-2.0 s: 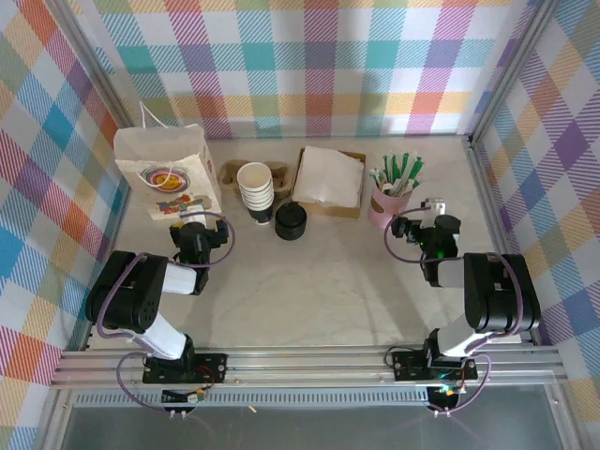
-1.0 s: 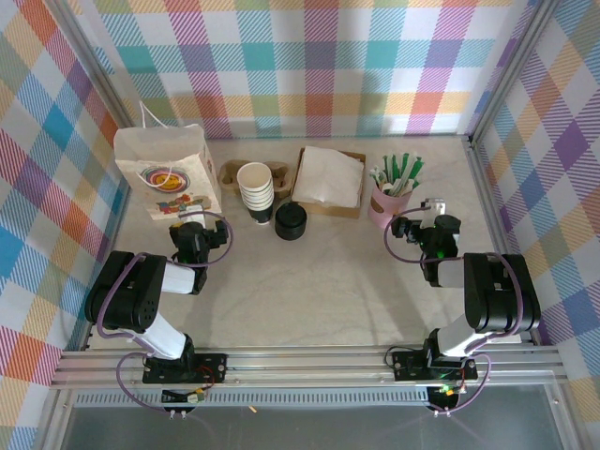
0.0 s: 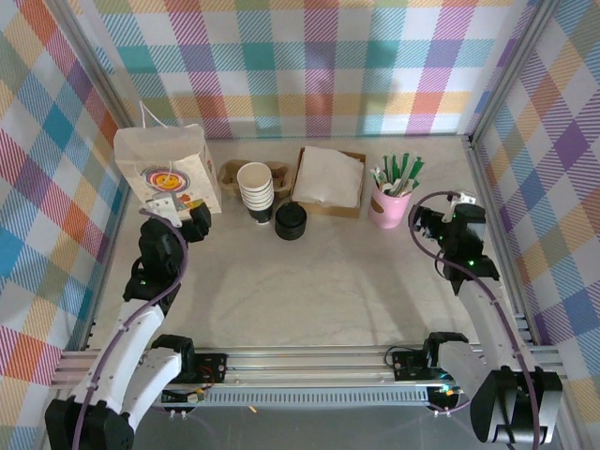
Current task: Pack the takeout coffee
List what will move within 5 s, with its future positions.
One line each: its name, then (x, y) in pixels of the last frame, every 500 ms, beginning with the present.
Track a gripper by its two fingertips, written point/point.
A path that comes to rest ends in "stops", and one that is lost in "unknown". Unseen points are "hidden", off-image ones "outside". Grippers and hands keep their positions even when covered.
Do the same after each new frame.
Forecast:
robot's left gripper: (172, 209)/(199, 203) (166, 203)/(193, 197) (174, 188)/(197, 183) (197, 182)/(219, 178) (222, 183)/(241, 179) (235, 175)/(248, 171) (233, 176)/(244, 173) (234, 179)/(242, 176) (234, 182)/(239, 180) (236, 178)/(237, 178) (238, 175)/(238, 175)
robot's right gripper: (418, 209)/(449, 217) (408, 196)/(439, 204) (359, 169)/(393, 165) (327, 173)/(357, 166) (317, 180)/(343, 174) (314, 183)/(335, 179) (308, 183)/(329, 179) stops

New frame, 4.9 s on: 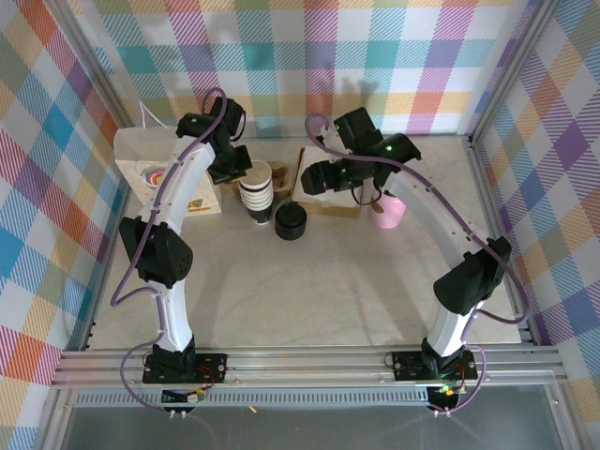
black paper cup: (256, 181) (257, 175) (255, 170) (251, 162) (246, 164) (250, 190) (268, 222) (286, 254) (295, 276) stops
robot's left gripper: (237, 177)/(237, 177) (238, 171)/(238, 171) (236, 170)/(236, 169) (232, 161)/(233, 161) (217, 155)/(218, 155) (237, 205)/(237, 205) (263, 254)/(263, 254) (276, 261)/(276, 261) (276, 270)/(276, 270) (273, 271)/(278, 271) (266, 266)/(283, 267)
robot's right gripper: (306, 187)/(327, 182) (305, 182)/(326, 178) (305, 181)/(326, 177) (308, 179)/(327, 176) (314, 172)/(326, 171) (324, 174)/(334, 172) (327, 188)/(338, 185) (333, 201)/(345, 199) (330, 201)/(343, 200) (326, 203)/(340, 202) (323, 201)/(338, 200)

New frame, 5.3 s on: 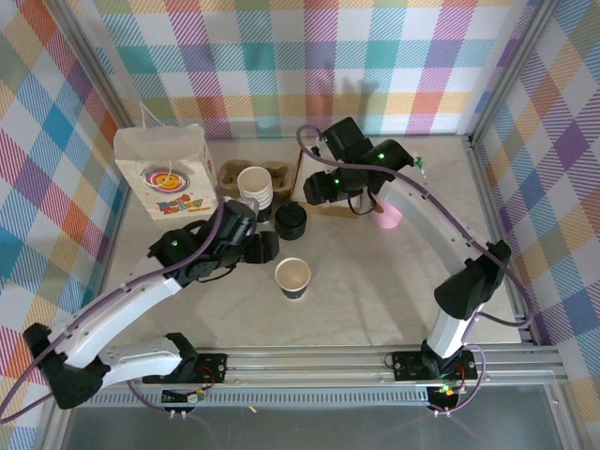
robot's left gripper: (248, 241)/(273, 242) (212, 237)/(245, 237) (211, 239)/(242, 236) (206, 240)/(238, 235) (206, 247)/(243, 243) (208, 253)/(245, 249) (205, 252)/(242, 248) (203, 253)/(241, 248) stops
robot's right gripper: (311, 196)/(328, 191) (293, 192)/(314, 184) (287, 200)/(308, 190) (280, 205)/(302, 194) (275, 213)/(302, 198) (280, 219)/(307, 204) stops

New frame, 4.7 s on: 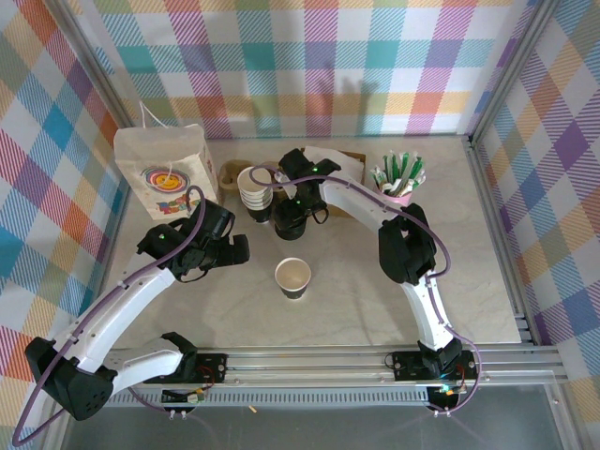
robot's left gripper: (201, 255)/(238, 249) (200, 255)/(238, 249) (200, 255)/(237, 249) (200, 255)/(237, 249) (200, 255)/(237, 249) (199, 255)/(237, 249) (199, 256)/(237, 250) (200, 259)/(236, 253) (225, 267)/(248, 256) (246, 259)/(264, 247) (262, 256)/(278, 245)

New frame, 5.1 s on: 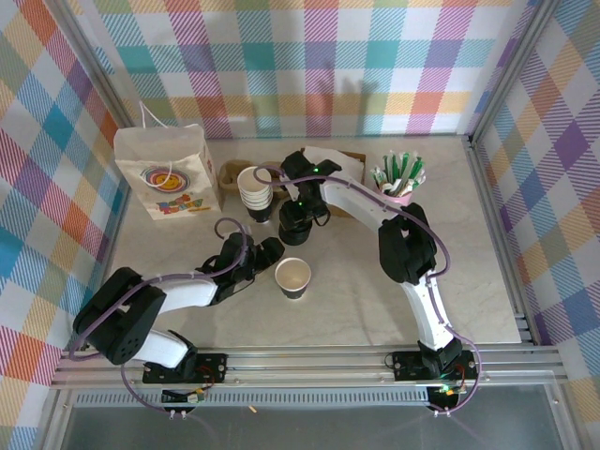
black cup lid: (295, 217) (301, 215) (302, 214) (304, 213) (305, 212) (306, 212) (306, 210) (306, 209) (307, 208) (307, 206) (305, 211)
robot's left gripper: (264, 257)/(280, 245) (274, 253)/(289, 242) (283, 246)/(296, 236) (285, 245)/(298, 235) (286, 244)/(298, 234) (287, 244)/(298, 234) (287, 243)/(297, 234) (286, 244)/(296, 234) (285, 244)/(296, 234) (283, 246)/(295, 234) (277, 249)/(290, 237)
robot's right gripper: (291, 224)/(308, 217) (295, 222)/(313, 217) (296, 223)/(314, 217) (297, 224)/(315, 219) (297, 223)/(315, 220) (298, 223)/(315, 219) (298, 223)/(316, 219) (299, 222)/(317, 218) (299, 221)/(317, 217) (299, 219)/(317, 215) (300, 213)/(318, 209)

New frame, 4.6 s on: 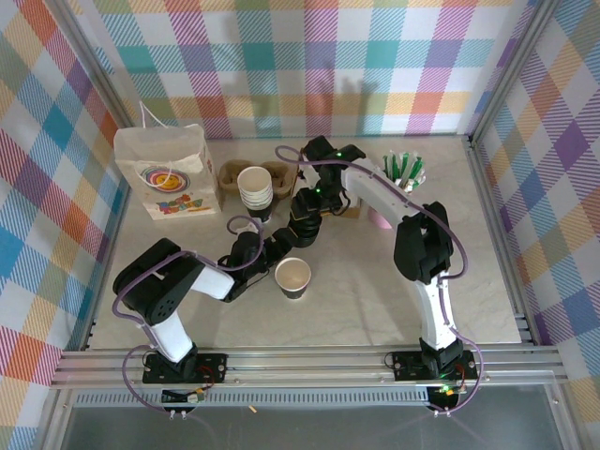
black cup lid: (307, 206) (304, 212) (302, 218) (300, 224) (300, 252) (298, 265) (295, 267) stops
robot's left gripper: (282, 246)/(294, 235) (275, 250)/(288, 238) (266, 257)/(280, 246) (246, 257)/(262, 247) (231, 271)/(250, 261) (232, 275)/(253, 266) stops
robot's right gripper: (299, 218)/(317, 214) (300, 213)/(318, 209) (298, 216)/(317, 210) (293, 231)/(311, 222) (294, 255)/(312, 244) (292, 269)/(309, 256) (290, 272)/(307, 259) (289, 273)/(306, 260) stops

